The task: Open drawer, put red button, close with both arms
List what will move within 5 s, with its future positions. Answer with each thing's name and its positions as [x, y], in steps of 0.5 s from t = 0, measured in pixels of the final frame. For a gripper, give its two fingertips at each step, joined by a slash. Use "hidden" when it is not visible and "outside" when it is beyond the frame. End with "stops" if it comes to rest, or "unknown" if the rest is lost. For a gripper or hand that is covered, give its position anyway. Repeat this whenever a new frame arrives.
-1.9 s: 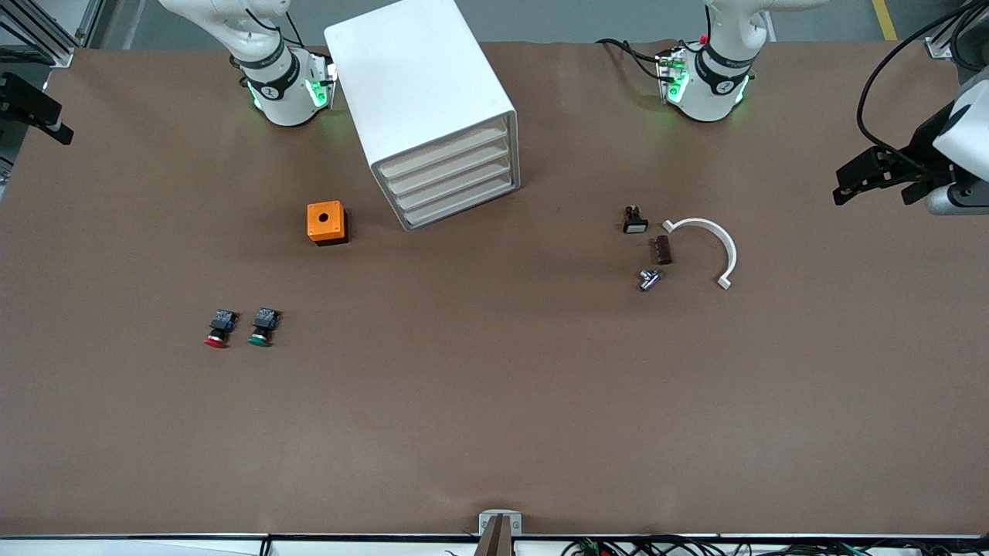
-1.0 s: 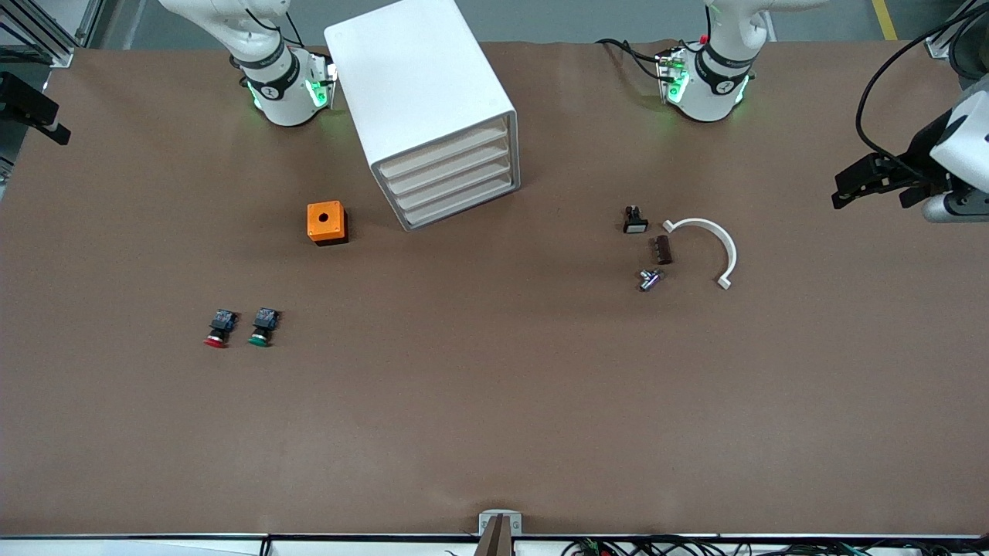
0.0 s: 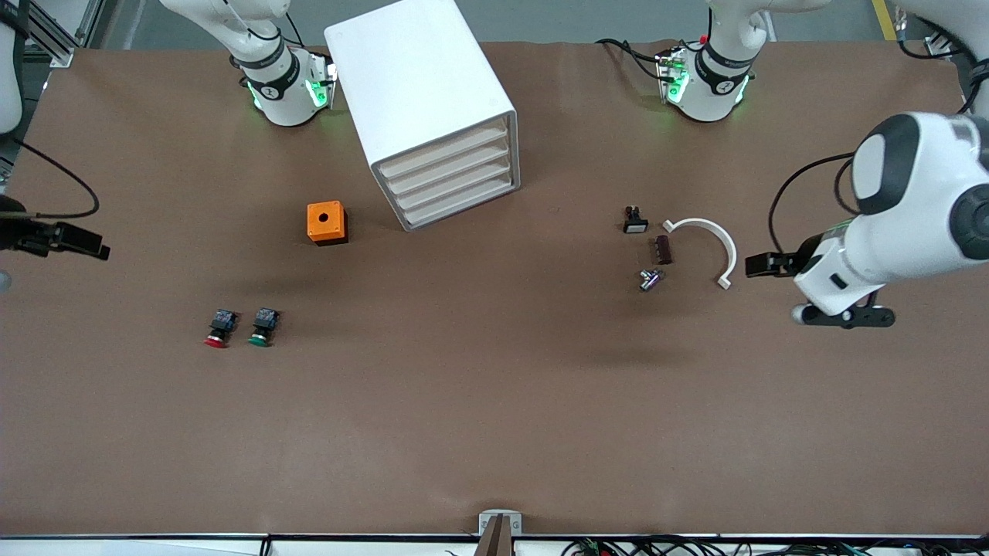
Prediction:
robot's left gripper: [752, 272]/[804, 273] [687, 293]/[735, 287] [618, 276]/[661, 256] [566, 245]/[599, 213] [541, 242]/[556, 201] [522, 228]/[528, 190] [512, 212]/[514, 177] [507, 197]/[506, 171] [496, 182]/[495, 162] [489, 172]/[489, 153] [486, 161]/[485, 147]
robot's right gripper: [49, 249]/[105, 252] [69, 270]/[118, 282] [120, 296]/[163, 307] [158, 309]/[196, 320] [184, 321]/[219, 333] [194, 319]/[229, 331] [200, 316]/[234, 328] [205, 317]/[234, 327] [215, 319]/[230, 324] [212, 316]/[227, 321] [206, 303]/[222, 310]

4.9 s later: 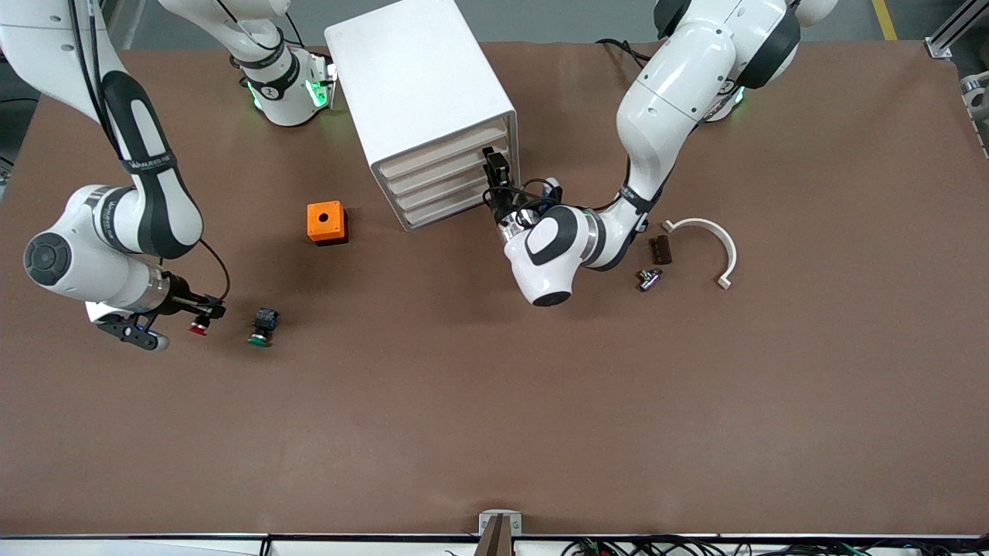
red push button: [204, 317] [218, 306] [235, 283] [298, 262] [360, 242] [422, 222] [449, 218] [470, 214] stops
white cabinet drawer: [423, 108] [423, 108] [423, 108] [433, 131] [443, 154] [453, 176] stops
robot's left gripper: [487, 164]/[486, 148] [484, 154]/[483, 144] [483, 150]/[483, 145] [487, 161]/[487, 156] [497, 196]/[496, 192] [505, 214]/[505, 210] [506, 218]/[506, 210] [512, 238]/[515, 209] [529, 258]/[537, 224] [555, 270]/[577, 233] [557, 286]/[588, 256]
robot's right gripper: [204, 305]/[220, 312] [221, 293]/[236, 302] [244, 267]/[258, 279] [308, 248]/[321, 262] [363, 230]/[374, 245] [426, 213]/[436, 229] [468, 211]/[477, 227] [475, 203]/[484, 219] stops

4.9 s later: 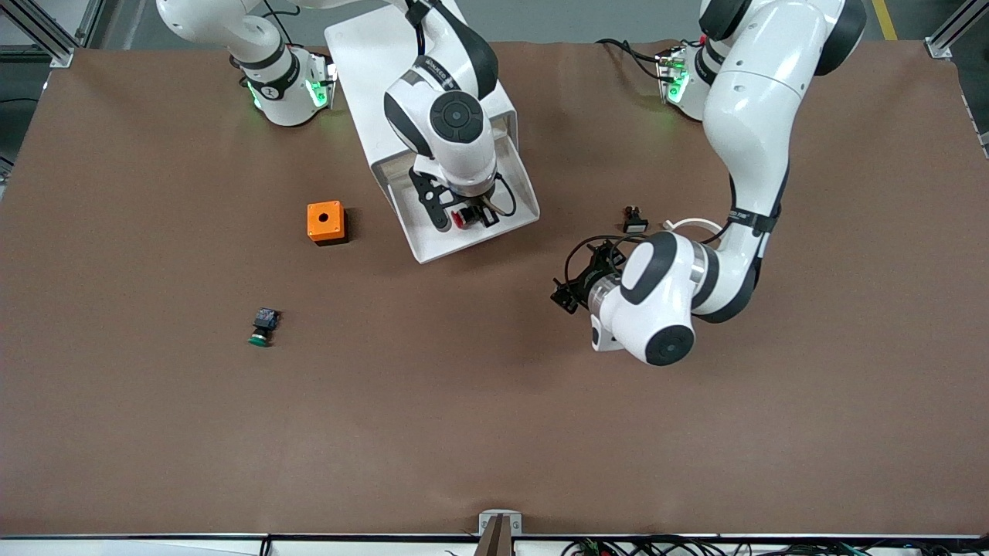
white cabinet drawer: [453, 176] [453, 176] [453, 176] [453, 176] [453, 176] [453, 176] [453, 176] [453, 176] [448, 164] [439, 141] [430, 123]
robot's left gripper: [557, 281]/[588, 249] [555, 332]/[587, 303] [547, 338]/[585, 317] [533, 331]/[573, 315] [523, 326]/[564, 311] [501, 299]/[540, 279] [482, 280]/[521, 261] [468, 263]/[508, 247] [459, 249]/[499, 234] [437, 218]/[476, 204] [434, 206]/[473, 193]
robot's right gripper: [476, 202]/[484, 218] [471, 189]/[492, 224] [460, 197]/[489, 230] [375, 235]/[413, 264] [242, 248]/[289, 272] [127, 240]/[181, 248] [69, 222]/[129, 221] [49, 219]/[112, 219] [45, 199]/[110, 198] [25, 173]/[91, 173] [32, 168]/[96, 168]

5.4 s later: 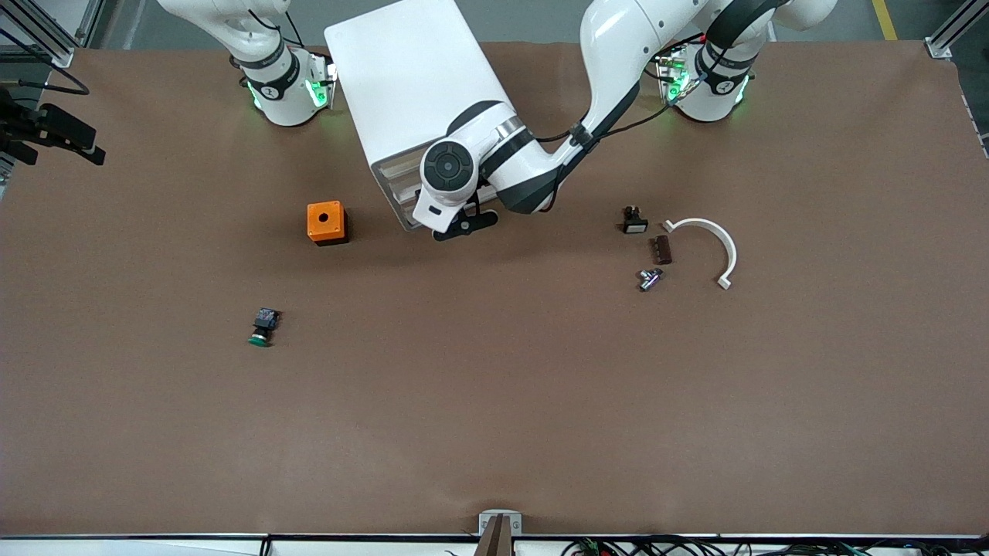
robot's left gripper: [433, 198]/[472, 185] [430, 189]/[469, 176] [430, 189]/[469, 177] [443, 218]/[482, 201] [475, 258]/[512, 235] [513, 291]/[550, 265] [542, 311]/[577, 283] [578, 305]/[621, 285] [627, 276]/[677, 258] [657, 272]/[710, 257] [730, 255]/[789, 252]
robot's right gripper: [38, 159]/[101, 159] [31, 161]/[94, 162] [21, 160]/[84, 162] stops

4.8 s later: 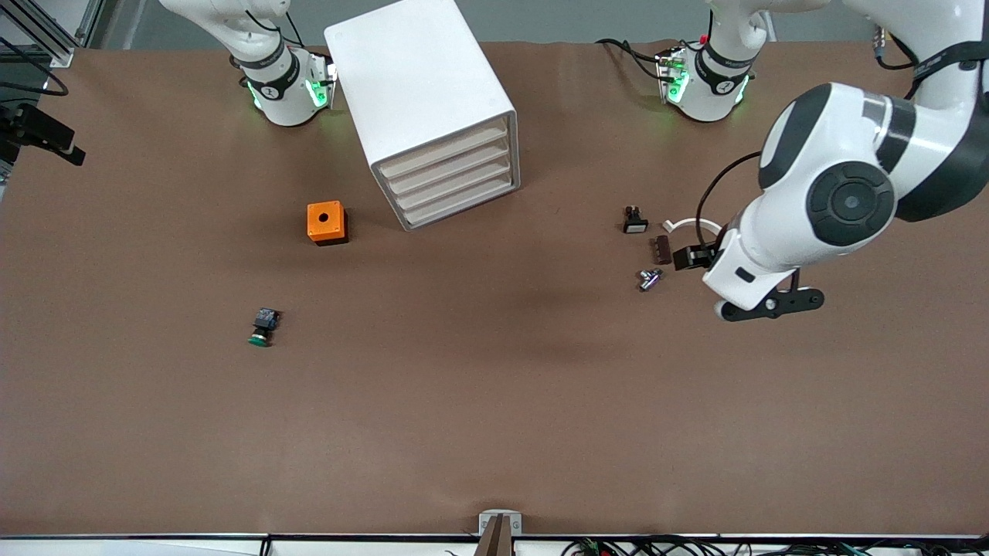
robot's left gripper: [688, 263]/[744, 254] [795, 237]/[855, 237] [844, 216]/[905, 218] [831, 210]/[890, 212] [826, 213]/[886, 215] [837, 223]/[902, 224] [840, 227]/[906, 225] [852, 237]/[919, 235] [848, 244]/[914, 241] [841, 243]/[906, 240] [833, 231]/[896, 228]

